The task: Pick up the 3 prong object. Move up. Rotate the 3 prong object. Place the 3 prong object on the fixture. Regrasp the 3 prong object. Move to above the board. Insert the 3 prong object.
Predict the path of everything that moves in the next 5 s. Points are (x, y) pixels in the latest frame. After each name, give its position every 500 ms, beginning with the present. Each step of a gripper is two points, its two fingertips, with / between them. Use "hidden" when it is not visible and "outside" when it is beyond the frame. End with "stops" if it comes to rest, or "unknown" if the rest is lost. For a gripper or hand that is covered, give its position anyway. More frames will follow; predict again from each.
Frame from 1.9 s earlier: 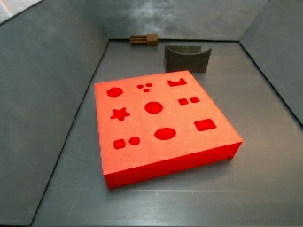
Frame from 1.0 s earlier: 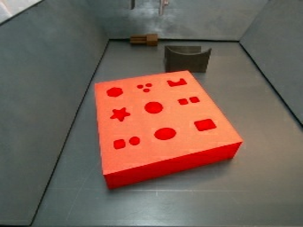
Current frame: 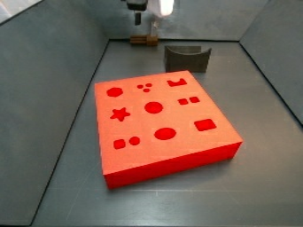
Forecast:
brown three-prong peg: (145, 40) (145, 40) (145, 40) (145, 41) (145, 41) (144, 42) (143, 39) (140, 33) (138, 28) (131, 24) (127, 22)
gripper: (154, 35)/(140, 26) (158, 44)/(148, 34) (158, 48)/(151, 38) (161, 53)/(158, 41) (155, 52)/(157, 41) (153, 48)/(154, 44) (153, 48)/(154, 43) (153, 44)/(154, 39) (151, 34)/(152, 30) (138, 28)/(140, 24) (135, 30)/(139, 26)

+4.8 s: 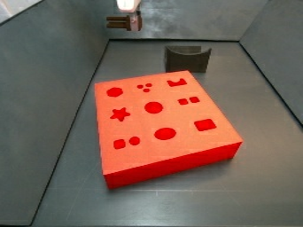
brown three-prong peg: (125, 23) (128, 22) (132, 21) (135, 21) (136, 23) (136, 32) (136, 42) (137, 47) (137, 51) stops
gripper: (136, 30)/(138, 26) (134, 30)/(140, 26) (133, 29)/(142, 26) (132, 29)/(143, 27) (131, 28)/(143, 27) (131, 33)/(143, 33) (131, 49)/(143, 48) (126, 57)/(150, 56) (125, 44)/(151, 43) (124, 28)/(151, 27) (124, 30)/(149, 26)

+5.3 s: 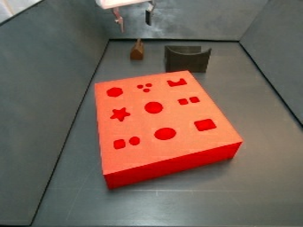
gripper: (125, 31)/(148, 25) (128, 33)/(145, 25) (132, 34)/(141, 24) (137, 34)/(136, 24) (142, 34)/(132, 24) (146, 33)/(128, 25) (149, 31)/(125, 27) (150, 29)/(124, 28) (150, 33)/(123, 32) (149, 47)/(124, 47) (150, 58)/(125, 58)

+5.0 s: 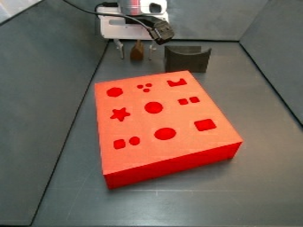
brown three-prong peg: (137, 51) (137, 44) (136, 30) (136, 14) (136, 2) (143, 1) (156, 2) (169, 3) (183, 1) (188, 3) (190, 7)
gripper: (150, 58)/(125, 58) (143, 52)/(132, 52) (144, 39)/(132, 39) (144, 22)/(131, 23) (143, 2)/(130, 2) (152, 4)/(138, 4) (164, 7)/(151, 8) (176, 9)/(163, 10) (191, 6)/(176, 7) (201, 6)/(186, 8) (201, 6)/(186, 7)

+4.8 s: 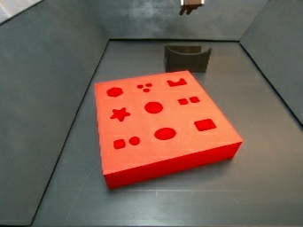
brown three-prong peg: (190, 4) (189, 12) (189, 35) (189, 44) (189, 47) stops
gripper: (201, 6)/(186, 7) (199, 14)/(184, 14) (196, 40)/(183, 40) (196, 50)/(184, 49) (206, 48)/(177, 47) (211, 24)/(180, 24) (217, 6)/(183, 4) (218, 2)/outside (217, 2)/outside (215, 1)/outside outside

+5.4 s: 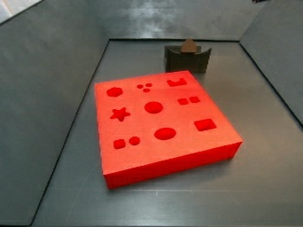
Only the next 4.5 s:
brown three-prong peg: (188, 48) (188, 48) (188, 48) (188, 48) hidden hidden (186, 27) hidden hidden hidden
gripper: outside outside (205, 13)/(174, 11) (201, 33)/(172, 33) (199, 49)/(172, 50) (200, 51)/(173, 51) (193, 40)/(181, 39) (193, 17)/(180, 15) outside outside

